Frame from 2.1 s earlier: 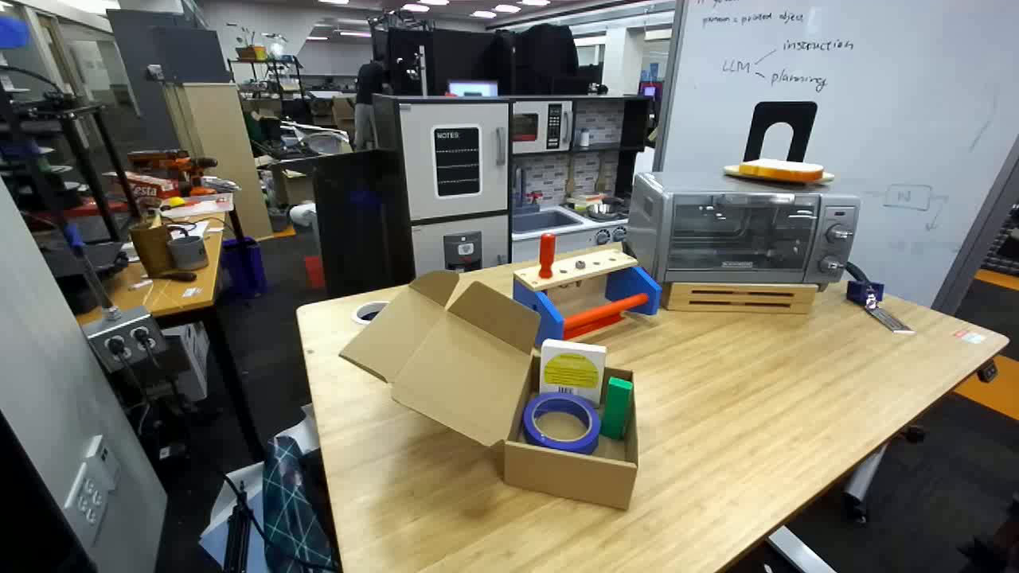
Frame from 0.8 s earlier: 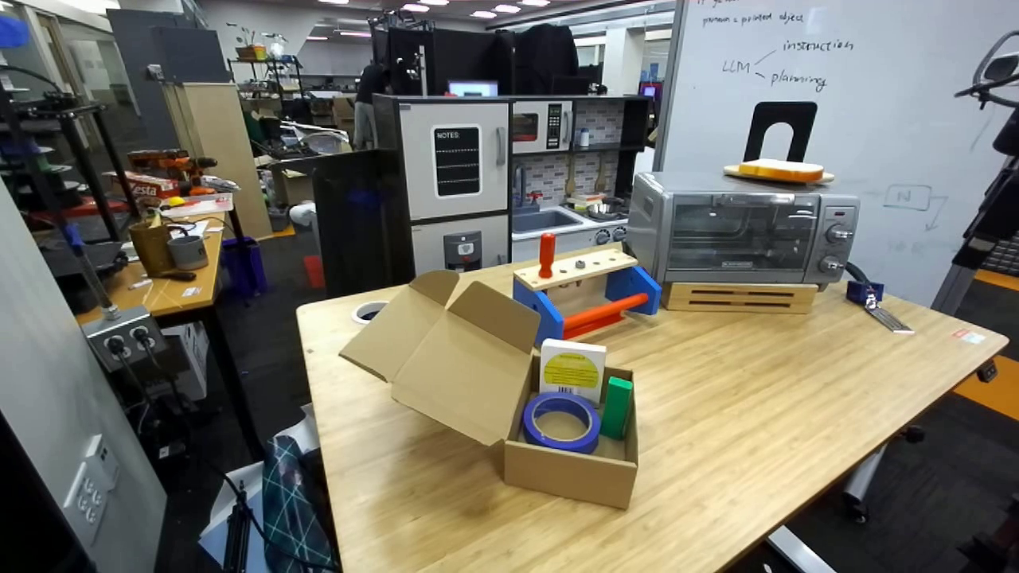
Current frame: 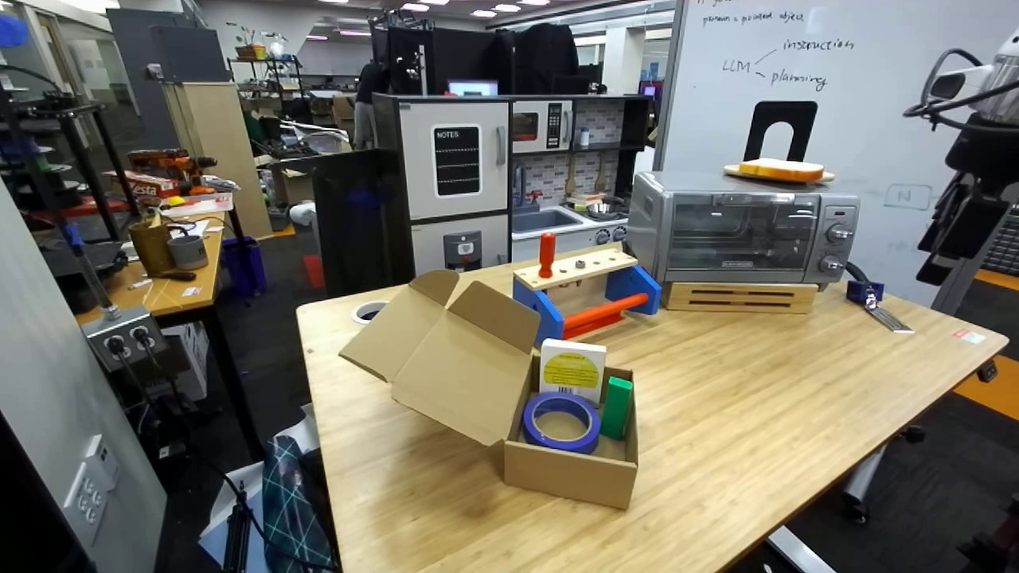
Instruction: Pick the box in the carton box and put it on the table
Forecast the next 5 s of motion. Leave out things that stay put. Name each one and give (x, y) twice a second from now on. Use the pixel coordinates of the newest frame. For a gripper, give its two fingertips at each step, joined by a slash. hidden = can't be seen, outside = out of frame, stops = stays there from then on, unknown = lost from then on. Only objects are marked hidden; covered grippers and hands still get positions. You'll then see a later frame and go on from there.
gripper: (927, 250)/(929, 280) (905, 243)/(909, 270) (826, 235)/(832, 263) (769, 222)/(772, 252) (769, 222)/(772, 252) (770, 221)/(773, 252) (727, 232)/(733, 268) (671, 253)/(682, 294) (616, 277)/(626, 318) (604, 279)/(614, 321) (593, 296)/(603, 338)

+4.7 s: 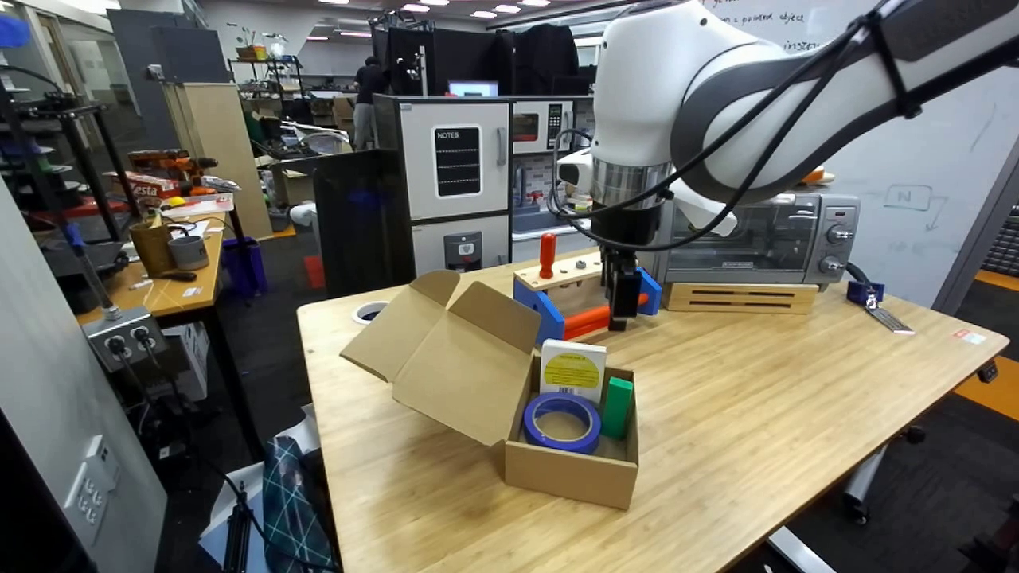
small white box with yellow label: (572, 376) (572, 376) (572, 376) (572, 376) (572, 376) (571, 376) (571, 376) (570, 376) (566, 362) (584, 337) (627, 303)
gripper: (606, 286)/(615, 327) (583, 300)/(593, 344) (585, 317)/(596, 361) (580, 326)/(591, 368) (583, 327)/(594, 367) (578, 339)/(589, 379) (573, 344)/(582, 374) (573, 361)/(576, 369) (569, 352)/(571, 358) (566, 327)/(568, 333) (605, 283)/(606, 289)

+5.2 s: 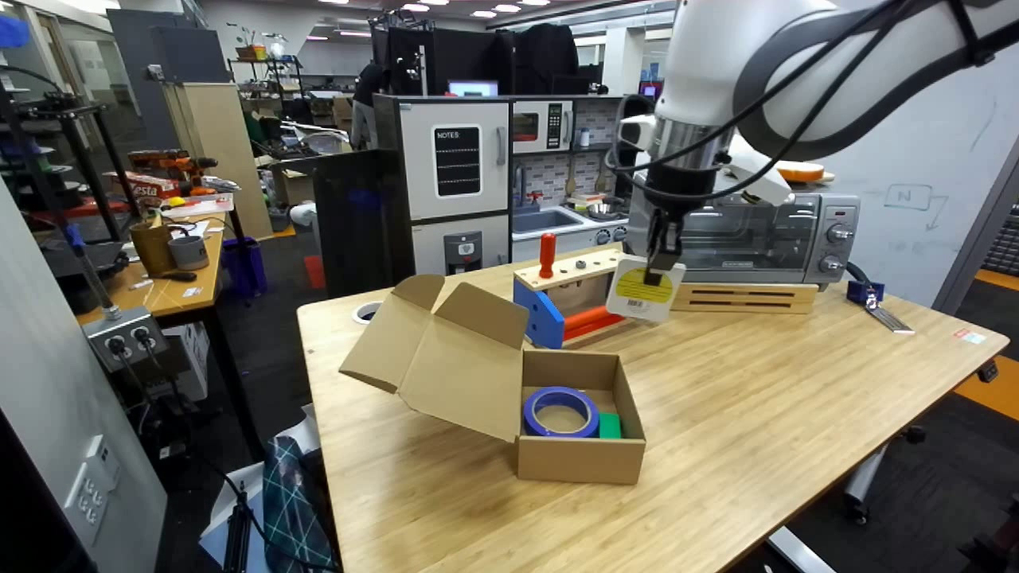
small white box with yellow label: (645, 290) (721, 317) (737, 345) (736, 364) (738, 377) (739, 386) (738, 388) (737, 391) (733, 394) stops
gripper: (646, 277)/(647, 282) (726, 305)/(725, 310) (742, 334)/(740, 339) (742, 354)/(740, 359) (743, 366)/(741, 371) (744, 374)/(742, 379) (743, 375)/(742, 380) (742, 380)/(740, 386) (735, 385)/(734, 391) (734, 381)/(730, 397) (734, 365)/(728, 399)

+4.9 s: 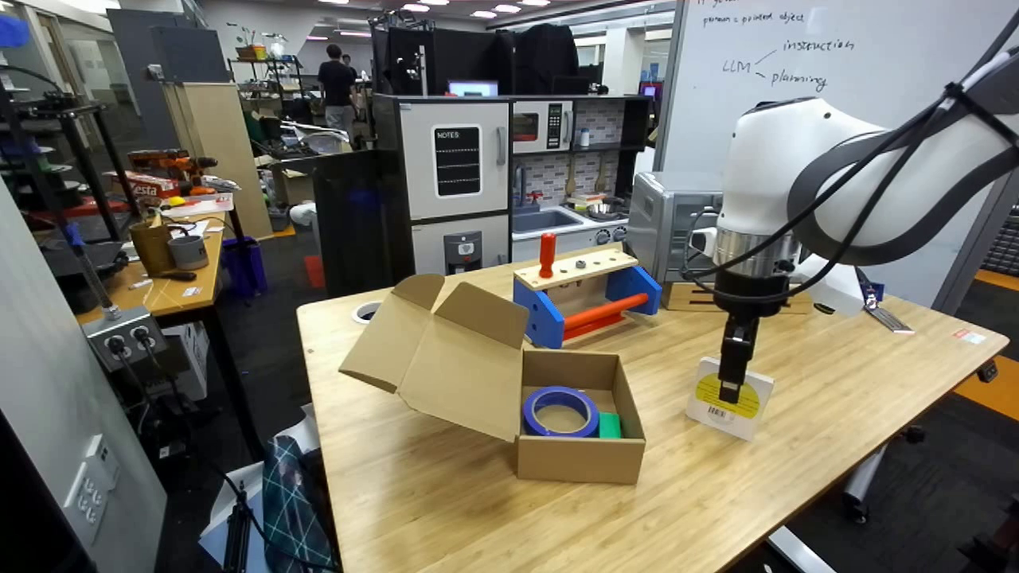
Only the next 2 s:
gripper: (734, 370)/(728, 399) (727, 345)/(721, 379) (763, 326)/(758, 368) (855, 337)/(847, 387) (852, 262)/(843, 305)

